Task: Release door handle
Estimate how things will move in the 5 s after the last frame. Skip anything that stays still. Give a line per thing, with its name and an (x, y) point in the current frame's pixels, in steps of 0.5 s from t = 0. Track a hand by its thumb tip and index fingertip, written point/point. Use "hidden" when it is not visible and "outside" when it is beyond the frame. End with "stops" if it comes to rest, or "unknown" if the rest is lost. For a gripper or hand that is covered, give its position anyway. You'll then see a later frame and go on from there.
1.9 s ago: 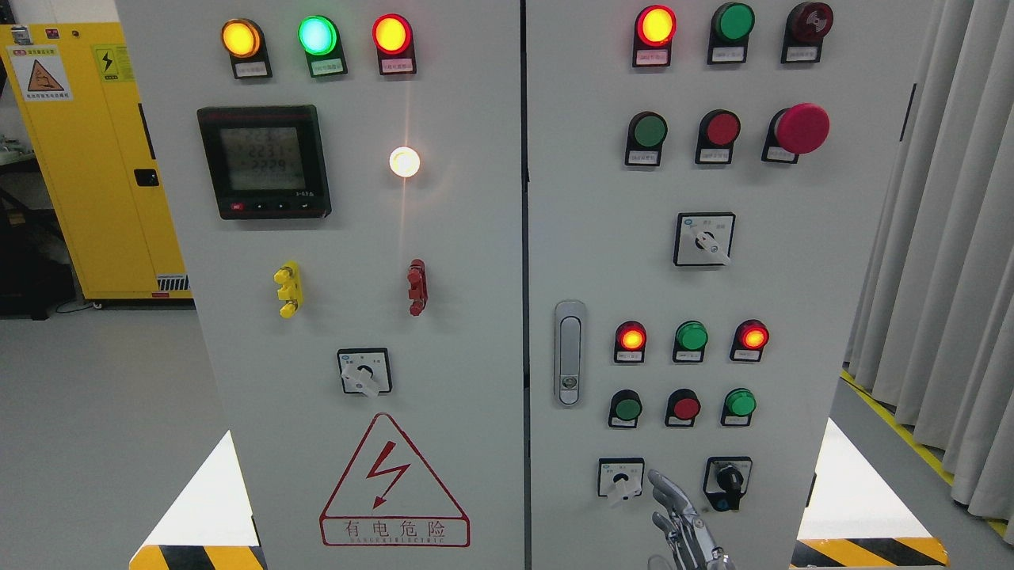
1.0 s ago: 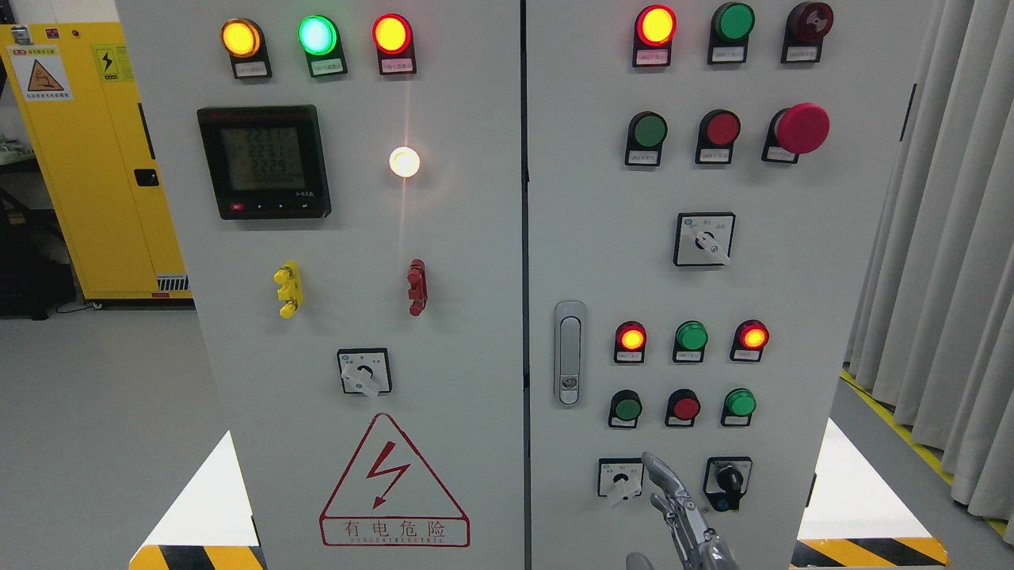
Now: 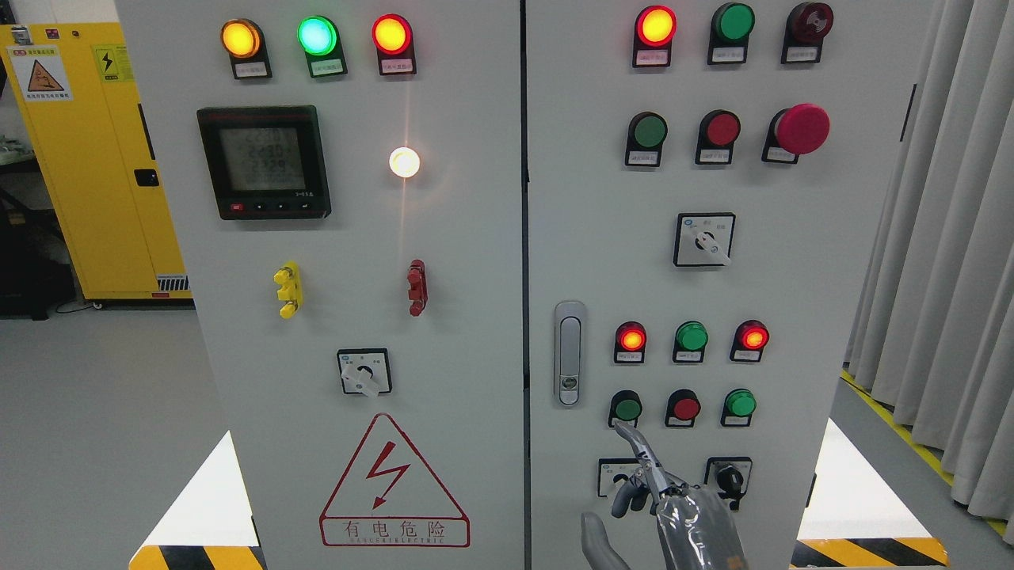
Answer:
robot hand: (588, 516)/(613, 421) (573, 491)/(604, 401) (555, 478)/(584, 387) (543, 474)/(567, 383) (539, 470)/(566, 382) (535, 467)/(566, 382) stops

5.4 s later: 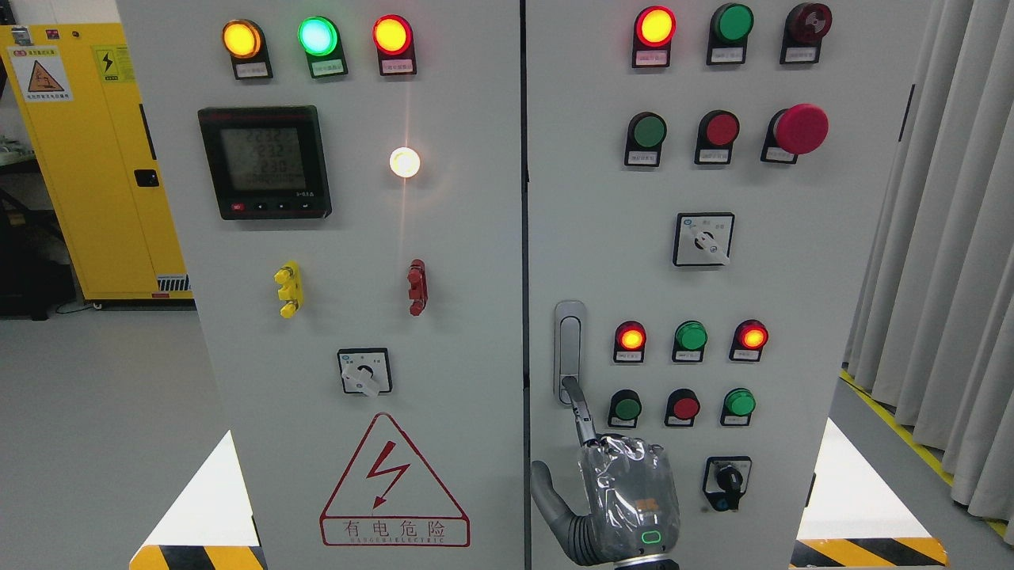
robot hand: (539, 464)/(566, 378) (539, 466)/(566, 380) (539, 467)/(566, 380) (540, 468)/(566, 380) (539, 472)/(567, 385) (539, 477)/(567, 391) (539, 477)/(567, 392) (541, 475)/(568, 391) (542, 474)/(570, 390) (547, 481)/(567, 431) (552, 478)/(573, 474)

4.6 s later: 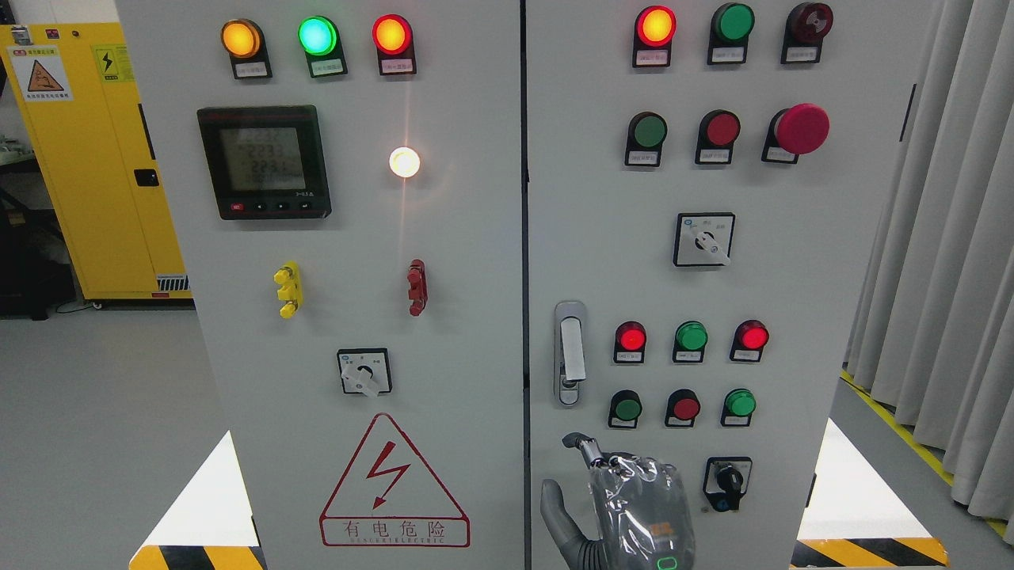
robot hand: (548, 483)/(566, 442) (553, 477)/(575, 483) (532, 466)/(584, 491) (531, 437)/(592, 464) (541, 408)/(601, 433) (545, 397)/(602, 421) (549, 385)/(603, 409) (552, 378)/(604, 401) stops

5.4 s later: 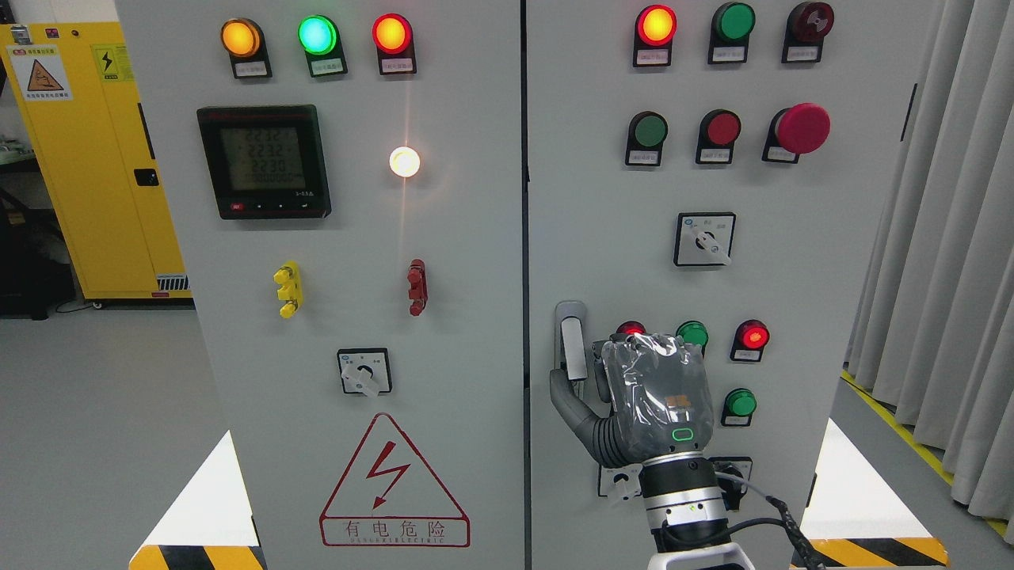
robot hand: (556, 370)/(605, 399) (561, 368)/(607, 400) (563, 368)/(609, 401) (565, 368)/(611, 401) (566, 369)/(613, 401) (566, 369)/(613, 401) (568, 368)/(616, 401) (574, 364)/(620, 399) (579, 361)/(625, 396) stops

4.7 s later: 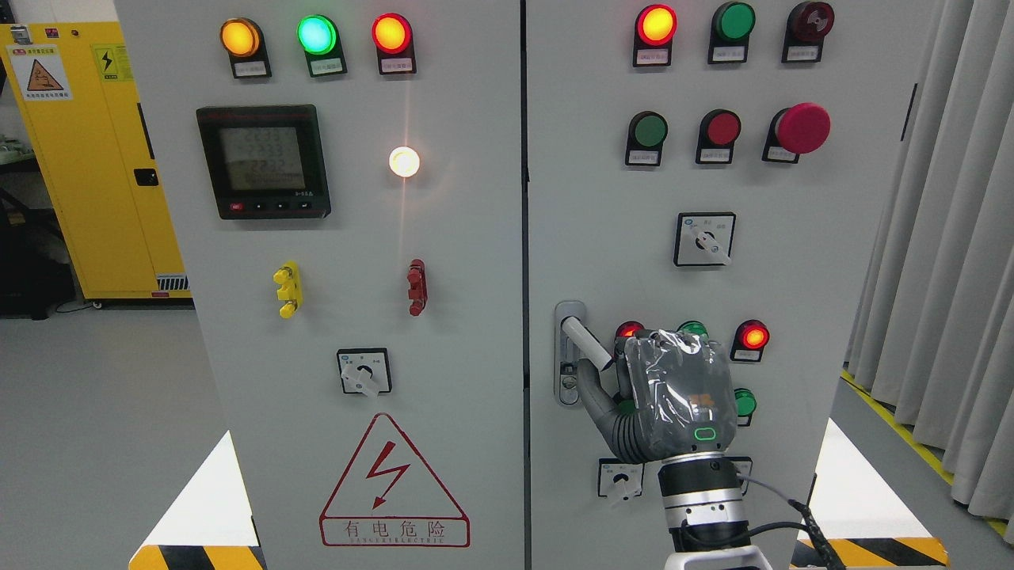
robot hand: (583, 361)/(627, 396) (586, 361)/(632, 395) (592, 358)/(637, 391) (595, 353)/(641, 385) (599, 350)/(645, 383) (603, 349)/(647, 381) (604, 348)/(649, 381) (609, 361)/(652, 397) (622, 400)/(660, 419) (660, 432)/(687, 403) (699, 426)/(719, 364)

